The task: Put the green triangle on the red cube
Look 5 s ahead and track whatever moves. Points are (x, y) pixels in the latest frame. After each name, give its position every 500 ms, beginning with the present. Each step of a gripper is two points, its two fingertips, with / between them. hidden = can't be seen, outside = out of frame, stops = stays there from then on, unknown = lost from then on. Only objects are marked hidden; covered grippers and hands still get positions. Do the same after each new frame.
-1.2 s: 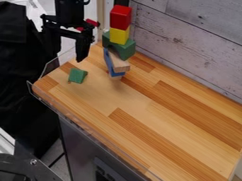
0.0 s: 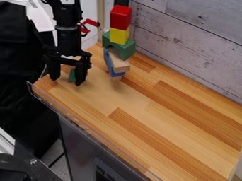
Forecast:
green triangular block: (78, 76) (78, 76) (78, 76) (78, 76) (78, 75) (76, 75) (74, 67) (70, 50) (71, 16) (85, 2) (106, 1)
black robot gripper: (54, 79)/(79, 85) (56, 81)/(80, 86) (57, 81)/(81, 86) (57, 81)/(81, 86) (58, 80)/(83, 84) (60, 78)/(81, 83) (61, 71)/(80, 74) (58, 55)/(77, 57) (57, 21)/(76, 24) (73, 4)/(91, 8) (95, 0)/(112, 5)

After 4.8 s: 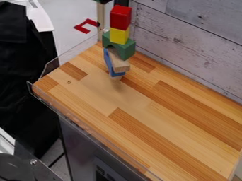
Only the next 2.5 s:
green triangular block: (98, 0) (115, 2) (118, 6) (120, 8) stops
black robot gripper: (88, 0)/(104, 4) (103, 2)/(121, 8) (106, 8)/(125, 14) (107, 9)/(126, 15) (105, 10)/(127, 16) (99, 8)/(126, 14)

